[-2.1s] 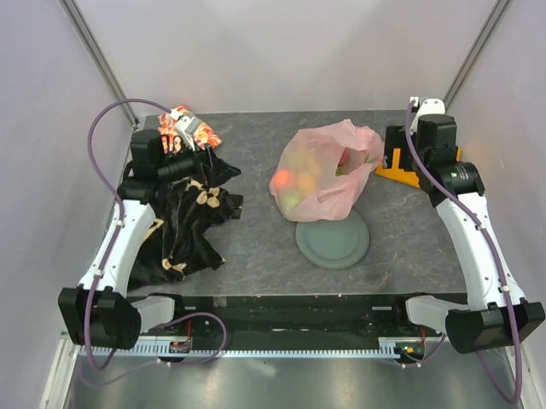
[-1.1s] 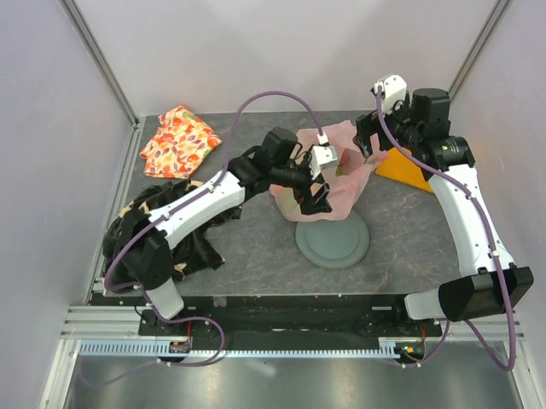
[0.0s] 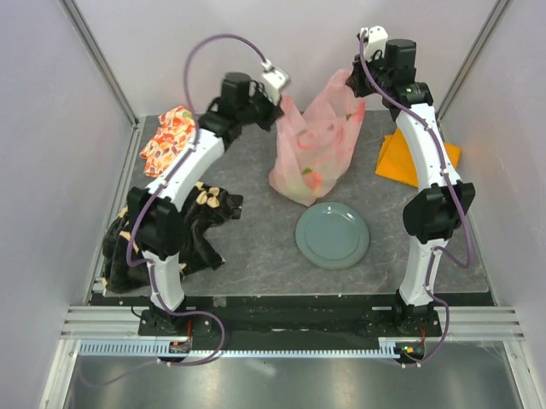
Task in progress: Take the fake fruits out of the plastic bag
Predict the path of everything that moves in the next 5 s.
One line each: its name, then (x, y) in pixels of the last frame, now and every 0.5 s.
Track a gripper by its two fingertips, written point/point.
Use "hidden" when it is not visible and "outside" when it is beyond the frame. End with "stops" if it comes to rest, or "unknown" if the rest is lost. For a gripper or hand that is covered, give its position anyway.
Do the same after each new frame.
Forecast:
pink plastic bag: (317, 142) (314, 142) (318, 158) (319, 164) (318, 164) (318, 164) (319, 167) (318, 172) (307, 174) (304, 184) (302, 191)
yellow mango: (305, 167) (305, 140) (300, 166) hidden hidden hidden hidden (298, 179) (294, 182) (290, 193) (293, 193)
green pear: (296, 187) hidden hidden hidden hidden hidden hidden hidden hidden hidden (280, 197)
robot's left gripper: (286, 114)/(286, 114) (286, 114)/(286, 114) (262, 187)/(273, 204) (274, 170)/(288, 180) (292, 145)/(310, 155) (294, 133)/(313, 149) (306, 161)/(306, 161) (283, 197)/(283, 197) (276, 207)/(276, 207) (265, 219)/(265, 219) (257, 221)/(257, 221)
robot's right gripper: (348, 82)/(348, 82) (357, 92)/(357, 92) (359, 167)/(377, 160) (358, 131)/(375, 121) (345, 172)/(352, 167) (342, 182)/(349, 176) (331, 198)/(335, 194) (322, 165)/(327, 162) (301, 184)/(313, 177) (294, 216)/(304, 208) (286, 192)/(299, 181)

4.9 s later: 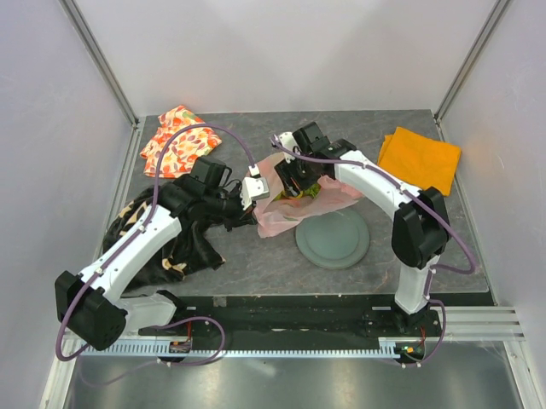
pink plastic bag: (302, 191) (305, 187) (305, 187) (305, 186) (305, 183) (304, 181) (303, 182) (304, 180) (305, 175) stops
yellow mango: (293, 193) (293, 191) (289, 189) (291, 188) (292, 189) (291, 189) (292, 186) (295, 181) (305, 223) (309, 242) (308, 239)
green pear: (281, 197) (276, 196) (274, 195) (272, 194) (271, 193) (270, 193) (271, 193) (269, 186) (271, 185) stops
robot's left gripper: (257, 221)/(257, 221) (258, 220)/(258, 220) (259, 218)/(259, 218) (259, 211)/(259, 211) (260, 206)/(260, 206) (258, 201)/(258, 201) (259, 203)/(259, 203) (258, 197)/(258, 197) (261, 183)/(261, 183) stops
robot's right gripper: (287, 195)/(299, 185) (288, 198)/(302, 186) (291, 190)/(293, 188) (304, 180)/(304, 180) (286, 201)/(298, 189) (282, 195)/(296, 184) (286, 193)/(296, 185) (314, 198)/(321, 183) (335, 246)/(334, 229) (320, 255)/(324, 243) (313, 251)/(321, 239)

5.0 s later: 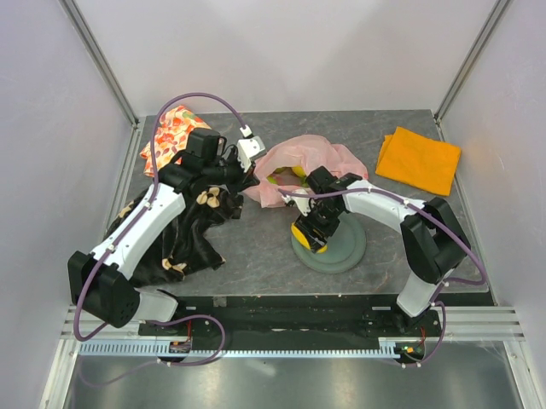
yellow banana: (298, 170) (298, 170) (298, 170) hidden hidden (299, 171) hidden (301, 172) (298, 170) (296, 170) (323, 201)
green pear: (272, 181) (272, 181) (273, 183) hidden (272, 181) (272, 191) (273, 192) (273, 190) (274, 188) (278, 173) (284, 167)
robot's left gripper: (259, 181)/(259, 181) (259, 181)/(259, 181) (262, 182)/(262, 182) (266, 185)/(266, 185) (266, 193)/(266, 193) (261, 208)/(261, 208) (262, 205)/(262, 205) (263, 204)/(263, 204) (264, 201)/(264, 201) (267, 192)/(267, 192) (270, 174)/(270, 174)
robot's right gripper: (313, 251)/(321, 239) (313, 254)/(321, 238) (306, 204)/(308, 185) (292, 196)/(295, 188) (294, 182)/(299, 174) (312, 204)/(316, 198) (296, 184)/(300, 180) (295, 172)/(304, 164) (299, 173)/(302, 170) (301, 169)/(304, 165) (347, 215)/(348, 209)

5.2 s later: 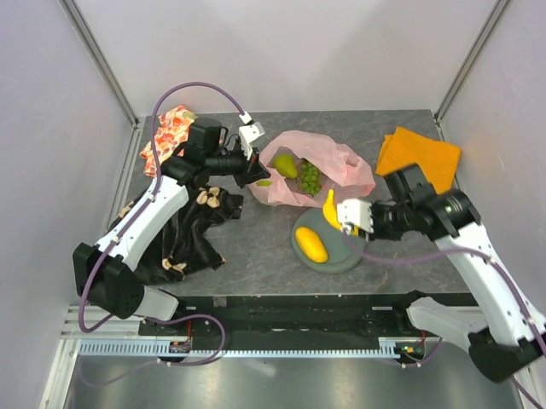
yellow banana: (335, 215) (334, 238) (327, 230) (322, 230) (324, 231) stops
robot's left gripper: (270, 174)/(270, 174) (269, 173)/(269, 173) (268, 173)/(268, 173) (269, 173)/(269, 173) (270, 174)/(270, 174) (273, 176)/(273, 176) (271, 185)/(271, 185) (271, 190)/(271, 190) (275, 186)/(275, 186) (279, 180)/(279, 180) (280, 177)/(280, 177)
robot's right gripper: (368, 233)/(367, 227) (364, 248)/(362, 242) (346, 239)/(346, 234) (339, 244)/(340, 238) (340, 242)/(343, 222) (318, 198)/(319, 191) (300, 182)/(302, 178) (313, 174)/(325, 163) (315, 163)/(332, 150) (319, 161)/(332, 151) (313, 166)/(325, 153)

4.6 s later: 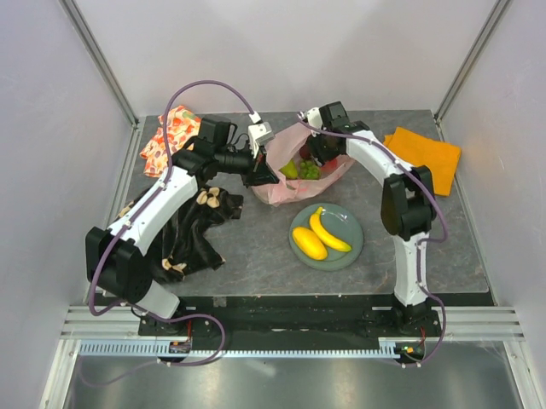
pink plastic bag: (304, 165) (305, 162) (307, 160) (308, 161) (307, 160) (306, 160) (305, 160) (309, 166) (313, 173) (315, 177) (309, 179)
pink-red peach: (328, 160) (323, 173) (348, 226) (336, 223) (330, 217) (337, 221) (344, 225) stops
green grape bunch: (310, 170) (308, 170) (309, 170) (307, 170) (307, 170) (308, 170) (309, 170) (310, 174) (311, 180) stops
robot's left gripper: (279, 180)/(279, 180) (281, 174)/(281, 174) (282, 172)/(282, 172) (280, 171)/(280, 171) (280, 171)/(280, 171) (280, 172)/(280, 172) (282, 172)/(282, 172) (280, 187)/(280, 187) (271, 208)/(271, 208) (273, 201)/(273, 201) (272, 197)/(272, 197)
robot's right gripper: (317, 162)/(331, 152) (315, 172)/(326, 159) (344, 227)/(353, 211) (329, 224)/(338, 211) (322, 218)/(331, 206) (320, 219)/(334, 202) (320, 178)/(336, 157) (322, 181)/(330, 170) (334, 193)/(344, 180) (305, 179)/(317, 169) (282, 178)/(299, 166)

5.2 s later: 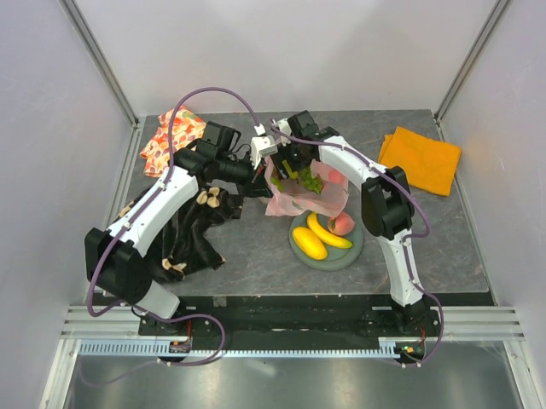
pink plastic bag: (306, 179) (306, 179) (307, 177) (307, 168) (306, 166) (307, 166) (307, 167) (308, 167) (307, 168) (308, 171) (309, 174)
green pear: (284, 174) (282, 173) (283, 170) (307, 180) (331, 218) (335, 231) (340, 244) (342, 251) stops
robot's left gripper: (273, 195)/(273, 195) (273, 194)/(273, 194) (274, 191)/(274, 191) (279, 168)/(279, 168) (279, 165)/(279, 165) (277, 165)/(277, 165) (278, 165)/(278, 165) (278, 164)/(278, 164) (278, 167)/(278, 167) (278, 174)/(278, 174) (269, 189)/(269, 189)
robot's right gripper: (281, 177)/(299, 166) (286, 178)/(296, 172) (292, 170)/(292, 170) (324, 191)/(324, 191) (351, 238)/(351, 238) (342, 223)/(342, 223) (355, 250)/(355, 250) (348, 248)/(348, 248) (341, 210)/(340, 196) (308, 195)/(309, 190) (323, 167)/(328, 162)

